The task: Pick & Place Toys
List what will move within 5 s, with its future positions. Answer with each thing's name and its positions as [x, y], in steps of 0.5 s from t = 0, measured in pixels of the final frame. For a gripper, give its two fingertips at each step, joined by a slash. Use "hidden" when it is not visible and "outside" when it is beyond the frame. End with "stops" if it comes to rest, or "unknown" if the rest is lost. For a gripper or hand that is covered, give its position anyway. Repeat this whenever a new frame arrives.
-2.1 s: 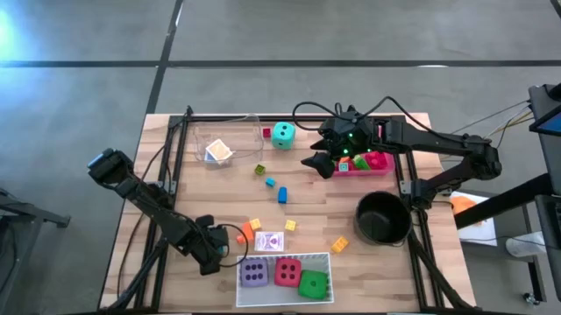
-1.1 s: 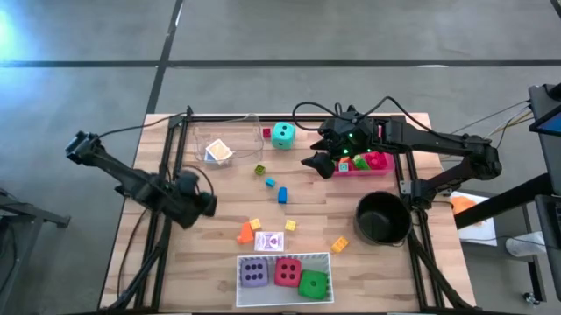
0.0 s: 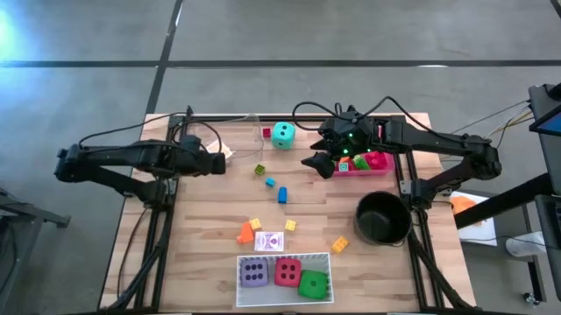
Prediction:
small cyan block: hidden hidden [250, 151] [258, 149] [263, 144] [267, 140] [277, 138] [277, 138] [277, 138] [281, 140] [282, 140]
robot's left gripper: [210, 162]/[217, 161] [219, 162]/[226, 163] [251, 155]/[254, 159] [260, 151]/[263, 154] [268, 147]/[269, 148] [269, 143]/[270, 144] [283, 144]/[282, 144] [283, 145]/[281, 144] [283, 145]/[281, 144] [285, 146]/[284, 146] [287, 147]/[286, 146]
robot's right gripper: [302, 163]/[310, 149] [302, 163]/[310, 149] [302, 163]/[310, 149] [301, 161]/[309, 148] [287, 157]/[288, 133] [277, 155]/[281, 130] [276, 154]/[279, 133] [276, 151]/[278, 136] [276, 153]/[278, 135] [275, 151]/[279, 128] [274, 149]/[278, 130]

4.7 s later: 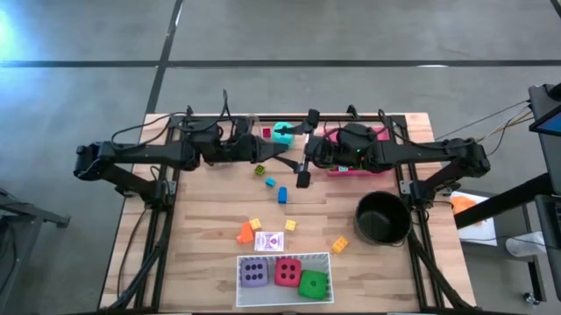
small cyan block: [283, 141] [281, 139] [281, 139] [294, 132] [329, 121] hidden hidden hidden hidden hidden hidden
robot's left gripper: [289, 148]/[288, 148] [287, 146]/[286, 146] [287, 147]/[286, 146] [280, 141]/[277, 145] [259, 153]/[267, 157] [259, 157]/[265, 159] stops
robot's right gripper: [272, 154]/[276, 131] [275, 148]/[277, 133] [276, 146]/[277, 136] [287, 138]/[289, 128] [322, 126]/[327, 122] [336, 146]/[341, 143] [339, 158]/[344, 155] [336, 161]/[342, 158] [336, 161]/[341, 158] [332, 164]/[344, 157] [331, 158]/[344, 152]

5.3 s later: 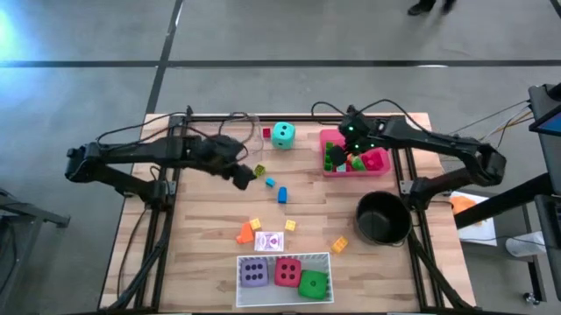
orange stepped block: [245, 233] [245, 233] [245, 233] [245, 233] [240, 237] [236, 240] [231, 243] stops
robot's left gripper: [249, 173]/[257, 178] [231, 207]/[241, 210] [238, 220]/[249, 221] [239, 226]/[250, 228] [236, 230]/[248, 232] [230, 231]/[240, 234] [226, 230]/[231, 231] [223, 227]/[230, 231] [220, 222]/[225, 234] [222, 223]/[220, 237] [235, 229]/[226, 241]

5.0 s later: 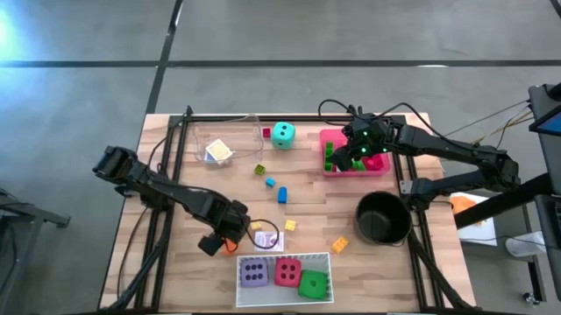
orange stepped block: [229, 244] [226, 246] [225, 248] [231, 247] [234, 245] [235, 231] [241, 205] [249, 182] [261, 164] [267, 151] [266, 151]
robot's left gripper: [235, 229]/[226, 241] [234, 234]/[222, 244] [237, 237]/[225, 245] [235, 239]/[228, 244] [234, 237]/[228, 243] [233, 230]/[230, 238] [234, 213]/[234, 220] [247, 176]/[251, 183] [261, 160]/[266, 167] [265, 151]/[270, 158] [266, 150]/[272, 156]
robot's right gripper: [326, 160]/[335, 153] [326, 161]/[335, 154] [325, 163]/[334, 157] [325, 164]/[334, 158] [325, 164]/[334, 158] [322, 161]/[330, 155] [312, 156]/[315, 147] [306, 138]/[308, 139] [282, 152]/[288, 153] [270, 150]/[277, 150] [268, 150]/[273, 150]

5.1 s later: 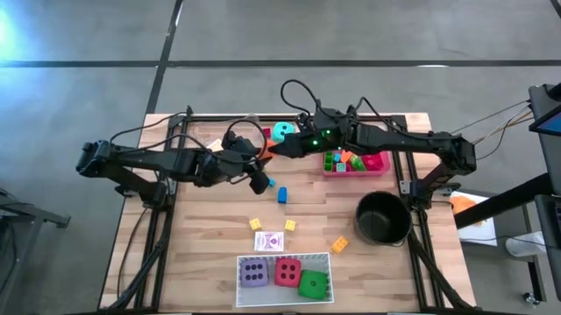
orange stepped block: [266, 151] [267, 151] [271, 142] [285, 132] hidden hidden hidden [348, 151] stops
robot's left gripper: [266, 150]/[271, 156] [267, 150]/[278, 165] [260, 144]/[273, 161] [252, 146]/[266, 161] [251, 149]/[265, 163] [250, 149]/[265, 163] [250, 153]/[265, 165] [250, 153]/[265, 165] [248, 154]/[262, 167] [246, 159]/[260, 171] [249, 191]/[258, 206]
robot's right gripper: [269, 150]/[272, 150] [269, 151]/[272, 151] [273, 142]/[275, 141] [302, 130]/[305, 129] [344, 140]/[349, 138] [346, 154]/[351, 152] [340, 156]/[345, 154] [341, 158]/[348, 155] [338, 158]/[350, 153] [338, 157]/[351, 153] [340, 162]/[349, 157]

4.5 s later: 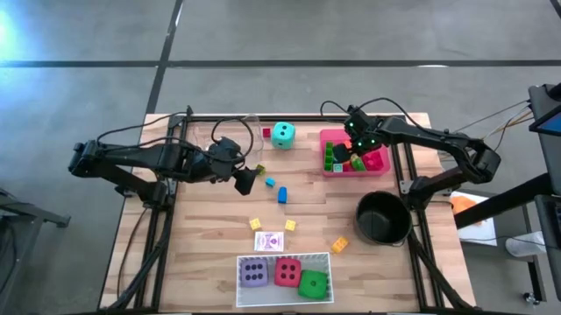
purple playing card box: [269, 242] [269, 242] [269, 242] [269, 242] [269, 242] [269, 242] [269, 242] [267, 240] [257, 239] [239, 234] [236, 234]
robot's left gripper: [246, 159]/[260, 171] [249, 191]/[258, 206] [254, 207]/[253, 227] [253, 226]/[252, 230] [254, 236]/[253, 236] [259, 238]/[259, 238] [259, 238]/[259, 238] [257, 237]/[256, 238] [246, 237]/[246, 237] [227, 231]/[226, 231] [225, 225]/[225, 225]

